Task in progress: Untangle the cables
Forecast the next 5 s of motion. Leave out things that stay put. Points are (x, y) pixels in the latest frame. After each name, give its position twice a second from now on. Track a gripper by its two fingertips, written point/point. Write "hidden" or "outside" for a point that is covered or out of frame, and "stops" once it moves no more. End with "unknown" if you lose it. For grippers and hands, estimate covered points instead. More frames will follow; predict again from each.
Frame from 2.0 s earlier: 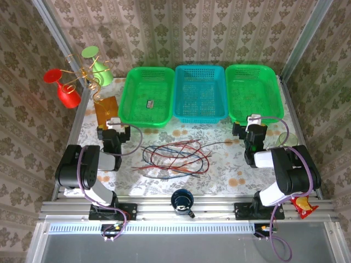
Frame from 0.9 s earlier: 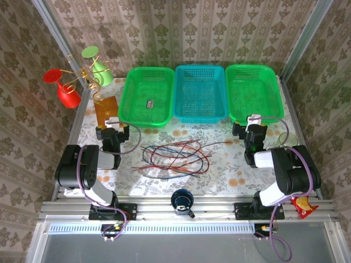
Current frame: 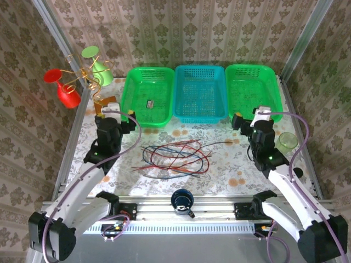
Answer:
orange cable: (171, 166) (171, 166) (171, 166) (171, 166) (171, 166) (172, 162) (173, 158) (174, 153) (178, 147) (187, 141) (185, 139)
orange cable: (171, 163) (171, 163) (171, 163) (171, 163) (171, 163) (168, 164) (164, 166) (160, 167) (160, 165) (160, 164) (162, 162)
robot's left gripper: (106, 113)/(129, 112) (118, 155)/(137, 151) (126, 178)/(137, 172) (132, 175)/(139, 169) (133, 171)/(137, 167) (134, 165)/(134, 165) (142, 138)/(142, 138) (153, 119)/(153, 119) (155, 119)/(155, 119) (142, 130)/(155, 127) (150, 146)/(163, 147)
robot's right gripper: (239, 113)/(260, 116) (189, 155)/(203, 142) (179, 160)/(190, 145) (177, 161)/(188, 145) (177, 162)/(188, 146) (177, 162)/(188, 146) (177, 161)/(188, 143) (166, 151)/(174, 137) (165, 139)/(165, 138) (177, 128)/(177, 128) (183, 121)/(183, 121)

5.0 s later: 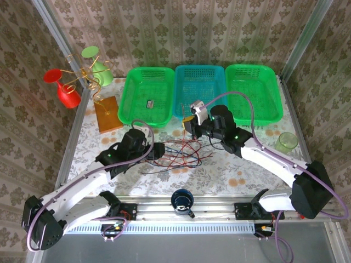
orange cable: (185, 139) (185, 139) (186, 139) (188, 140) (190, 138) (197, 128) (204, 117) (213, 101) (228, 89) (265, 96) (255, 96)
orange cable: (162, 162) (162, 162) (163, 159) (165, 157) (166, 158) (177, 149) (185, 137) (186, 115) (180, 101) (144, 120) (157, 103)
robot's left gripper: (151, 146)/(163, 147) (160, 144)/(170, 150) (166, 149)/(170, 162) (167, 150)/(168, 163) (169, 156)/(169, 156) (175, 131)/(175, 131) (180, 116)/(180, 116) (182, 96)/(182, 96) (131, 98)/(131, 98) (92, 109)/(92, 109) (127, 88)/(127, 88)
robot's right gripper: (183, 121)/(183, 121) (183, 121)/(183, 121) (185, 120)/(185, 120) (188, 121)/(188, 121) (191, 119)/(191, 118) (207, 114)/(207, 114) (223, 96)/(224, 96) (225, 86)/(226, 86) (285, 73)/(285, 73) (291, 74)/(292, 74) (286, 67)/(286, 67)

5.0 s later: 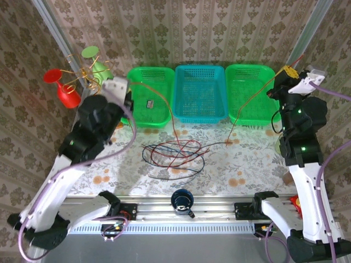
orange cable: (255, 96) (262, 97) (257, 95) (258, 95) (256, 95) (257, 97) (259, 98) (259, 101) (252, 86) (210, 53) (163, 47)
orange cable: (157, 103) (155, 77) (134, 53) (137, 65) (146, 87) (149, 96) (150, 98) stops
robot's left gripper: (127, 89)/(127, 89) (130, 65)/(130, 65) (126, 44)/(126, 44) (121, 56)/(121, 56) (153, 80)/(153, 80) (142, 92)/(142, 92) (144, 101)/(151, 106) (142, 88)/(158, 99) (149, 94)/(166, 108) (152, 131)/(170, 142) (165, 146)/(182, 158)
robot's right gripper: (286, 67)/(286, 67) (281, 68)/(282, 68) (279, 66)/(280, 66) (277, 66)/(278, 66) (279, 66)/(279, 66) (279, 68)/(279, 68) (278, 70)/(278, 70) (279, 71)/(279, 72) (269, 58)/(270, 58) (230, 17)/(231, 17) outside

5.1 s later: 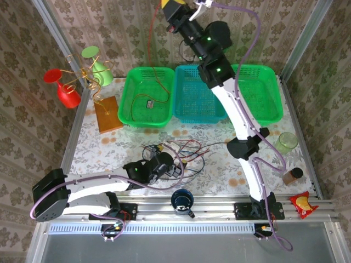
orange cable: (154, 45) (137, 81) (144, 99) (147, 105) (149, 106) stops
robot's left gripper: (165, 148)/(182, 160) (158, 147)/(178, 156) (141, 148)/(162, 154) (134, 150)/(154, 154) (131, 148)/(152, 151) (126, 146)/(147, 148) (129, 152)/(149, 155) (134, 156)/(149, 151) (142, 157)/(150, 152) (143, 152)/(150, 148) (144, 148)/(150, 144)
robot's right gripper: outside (145, 53)/(145, 53) (154, 90)/(155, 90) (157, 104)/(158, 104) (155, 108)/(162, 105) (148, 92)/(164, 85) (162, 89)/(180, 82) (199, 114)/(219, 110) (218, 114)/(238, 113) stops

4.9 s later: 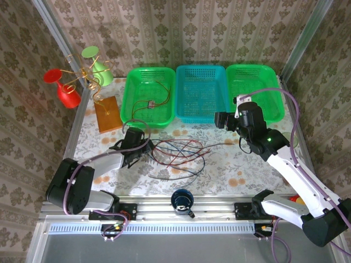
orange cable: (179, 150) (179, 150) (179, 150) (179, 150) (180, 149) (181, 147) (182, 146) (181, 145) (180, 142) (181, 142) (184, 138)
black cable: (189, 145) (189, 145) (189, 145) (188, 145) (189, 144) (191, 143) (192, 142) (189, 139) (193, 138) (194, 137) (196, 133)
robot's left gripper: (145, 147)/(150, 144) (140, 145)/(147, 141) (143, 142)/(147, 140) (146, 139)/(146, 139) (150, 131)/(150, 131) (171, 112)/(171, 112) (172, 115)/(172, 115) (163, 115)/(175, 115) (144, 128)/(154, 126) (162, 127)/(170, 127) (178, 113)/(178, 113)
robot's right gripper: (220, 113)/(240, 113) (220, 113)/(240, 113) (220, 114)/(240, 113) (221, 114)/(241, 113) (218, 118)/(238, 115) (199, 125)/(212, 116) (171, 128)/(178, 122) (168, 123)/(168, 123) (172, 117)/(172, 117) (172, 117)/(172, 117) (180, 110)/(180, 109)

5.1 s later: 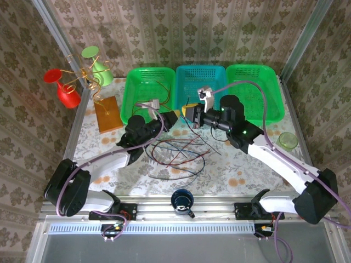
orange cable: (185, 137) (205, 122) (194, 111) (160, 117) (143, 126) (145, 105) (147, 105) (150, 105) (152, 106) stops
black cable: (196, 133) (209, 123) (220, 98) (246, 117) (269, 112) (270, 112) (271, 104) (272, 95) (272, 85) (269, 72) (263, 63)
robot's left gripper: (179, 111)/(179, 111) (197, 100)/(197, 100) (168, 90)/(168, 90) (117, 100)/(117, 100) (124, 95)/(124, 95) (133, 63)/(133, 63) (139, 48)/(139, 48) (153, 102)/(153, 102) (152, 112)/(160, 111) (150, 83)/(163, 83) (145, 77)/(160, 78)
robot's right gripper: (183, 108)/(183, 108) (226, 91)/(226, 91) (252, 85)/(252, 85) (280, 87)/(281, 87) (278, 88)/(279, 89) (275, 90)/(276, 91) (277, 90)/(277, 90) (291, 64)/(291, 64) (289, 42)/(290, 42) (289, 19)/(290, 19) (278, 22)/(279, 22)

